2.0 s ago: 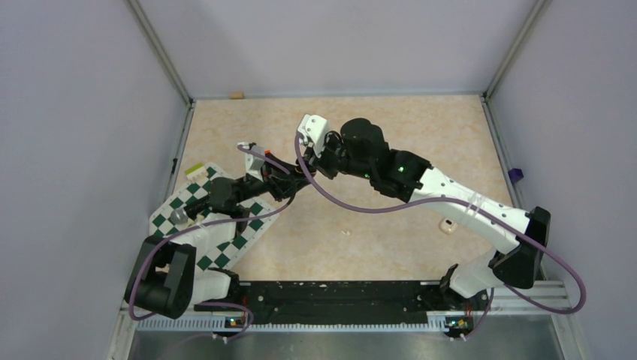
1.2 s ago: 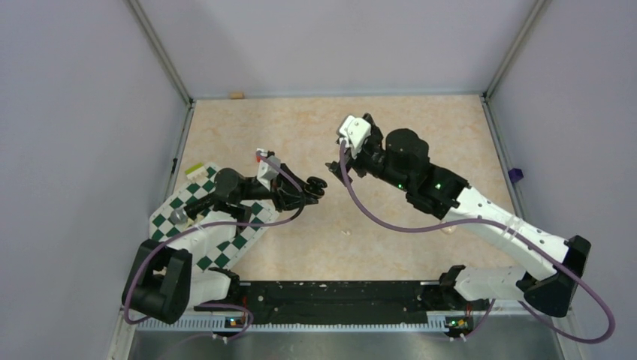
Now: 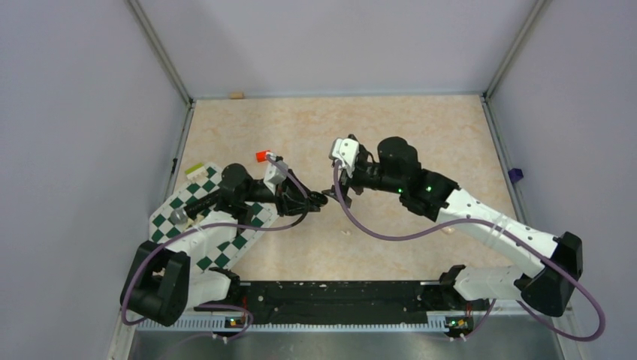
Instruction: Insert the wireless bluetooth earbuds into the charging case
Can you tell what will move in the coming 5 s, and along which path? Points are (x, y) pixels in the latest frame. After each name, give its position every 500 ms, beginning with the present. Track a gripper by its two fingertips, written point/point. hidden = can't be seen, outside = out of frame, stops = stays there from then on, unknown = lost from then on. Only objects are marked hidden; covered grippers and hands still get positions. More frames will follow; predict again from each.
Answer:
black charging case: (318, 198) (323, 177) (336, 174) (344, 174) stops
robot's left gripper: (322, 200)/(321, 207) (322, 178)/(325, 183) (337, 176)/(340, 178) (343, 184)/(347, 184) (334, 181)/(351, 184) (306, 163)/(324, 179) (294, 178)/(310, 197) (293, 184)/(309, 203) stops
robot's right gripper: (323, 190)/(333, 157) (365, 139)/(394, 115) (400, 131)/(436, 117) (404, 130)/(441, 116) (422, 107)/(462, 94) (460, 145)/(495, 129) (444, 206)/(463, 184) (449, 219)/(465, 196) (448, 224)/(463, 199) (452, 240)/(466, 214) (453, 205)/(473, 183)

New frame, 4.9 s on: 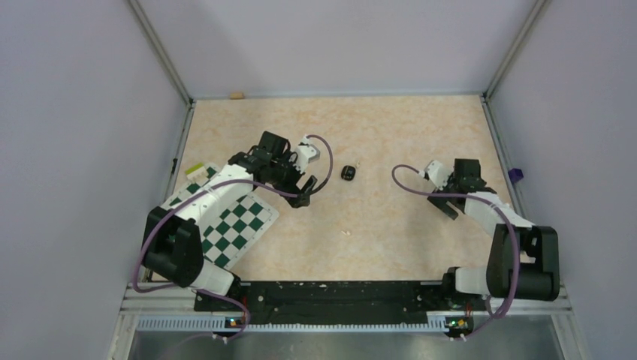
robot's left gripper: (292, 185)/(308, 203) (291, 185)/(308, 203) (291, 186)/(307, 203) (292, 188)/(308, 206) (293, 188)/(308, 207) (292, 188)/(307, 206) (292, 188)/(307, 205) (291, 187)/(306, 205) (287, 183)/(304, 200) (291, 106)/(312, 128) (326, 138)/(337, 149)
robot's right gripper: (453, 208)/(473, 186) (448, 197)/(467, 175) (441, 203)/(452, 184) (441, 204)/(448, 189) (441, 206)/(447, 191) (436, 220)/(440, 203) (438, 203)/(447, 188) (428, 202)/(439, 190) (432, 202)/(439, 194) (399, 153)/(405, 140) (362, 162)/(368, 148)

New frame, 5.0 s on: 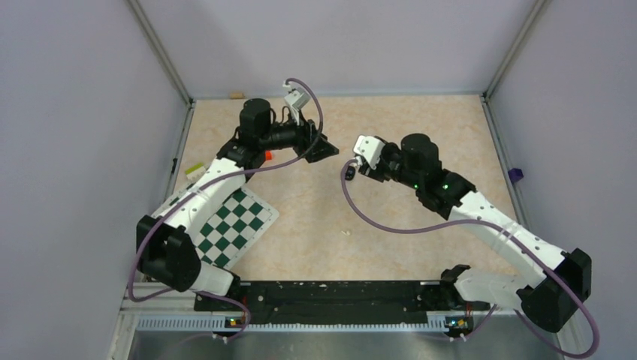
white charging case: hidden hidden hidden hidden (358, 171) (361, 192) stops
robot's left gripper: (327, 139)/(338, 150) (344, 148)/(353, 157) (349, 153)/(357, 162) (357, 163)/(358, 164) (355, 173)/(356, 177) (358, 192)/(358, 197) stops
robot's right gripper: (362, 161)/(368, 148) (358, 161)/(365, 147) (354, 165)/(360, 151) (355, 167)/(361, 153) (367, 169)/(379, 134) (370, 196)/(370, 171) (369, 199)/(369, 182) (365, 198)/(365, 186) (365, 193)/(365, 187) stops

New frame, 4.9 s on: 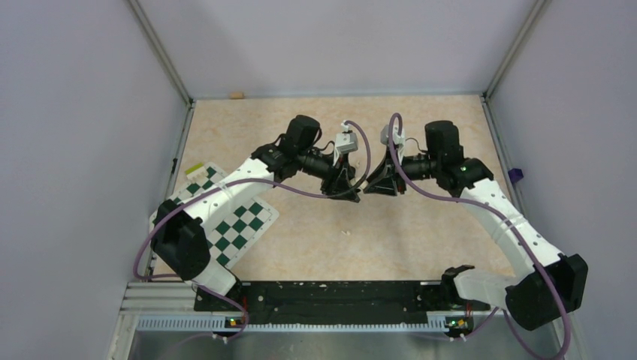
white charging case: (361, 189) (361, 188) (362, 187) (363, 186) (359, 182) (342, 171) (318, 165) (309, 163) stops
robot's left gripper: (361, 190)/(360, 200) (360, 191)/(360, 197) (361, 190)/(361, 196) (361, 189)/(361, 195) (361, 193)/(360, 199) (326, 157)/(327, 163) (305, 171)/(307, 178) (308, 168)/(310, 174) stops
robot's right gripper: (364, 188)/(364, 183) (364, 189)/(364, 184) (366, 188)/(367, 178) (369, 185)/(372, 173) (375, 182)/(383, 156) (369, 158)/(382, 135) (365, 147)/(378, 141) (358, 163)/(370, 160) (356, 167)/(366, 164) (360, 164)/(370, 161) (369, 160)/(379, 158)

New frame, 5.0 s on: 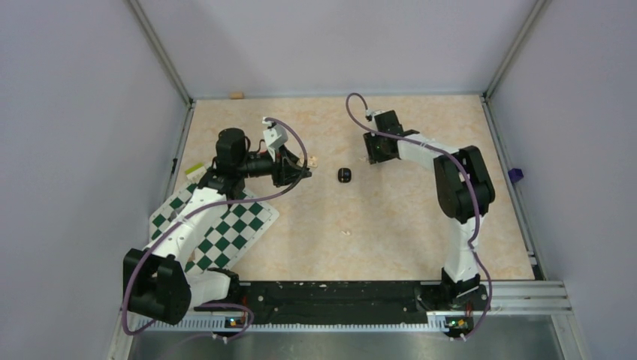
white earbud: hidden (364, 158) hidden hidden hidden hidden hidden hidden (388, 192) (388, 192) hidden
robot's right gripper: (371, 160)/(380, 157) (363, 146)/(372, 145) (364, 156)/(369, 157) (363, 158)/(368, 159) (363, 159)/(366, 159) (369, 140)/(372, 137) (374, 189)/(375, 185) (372, 200)/(373, 196) (383, 173)/(386, 166) (383, 184)/(388, 174) (385, 200)/(390, 190)

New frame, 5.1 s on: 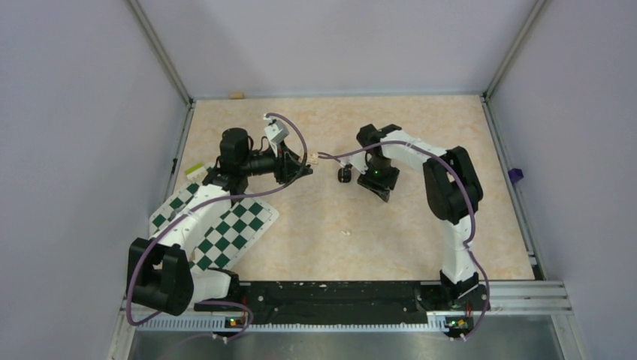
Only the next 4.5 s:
white charging case: (312, 159) (312, 159) (312, 159) (319, 159) (337, 160) (345, 169) stops
robot's left gripper: (310, 165)/(312, 170) (310, 164)/(312, 169) (310, 165)/(312, 169) (312, 166)/(315, 170) (336, 165)/(338, 170) (349, 179)/(349, 183) stops
robot's right gripper: (386, 200)/(391, 190) (388, 198)/(392, 192) (387, 194)/(389, 192) (377, 153)/(379, 150) (356, 144)/(358, 141) (344, 158)/(346, 155) (343, 158)/(345, 155) (342, 161)/(344, 157) (340, 162)/(342, 159) (338, 166)/(341, 159)

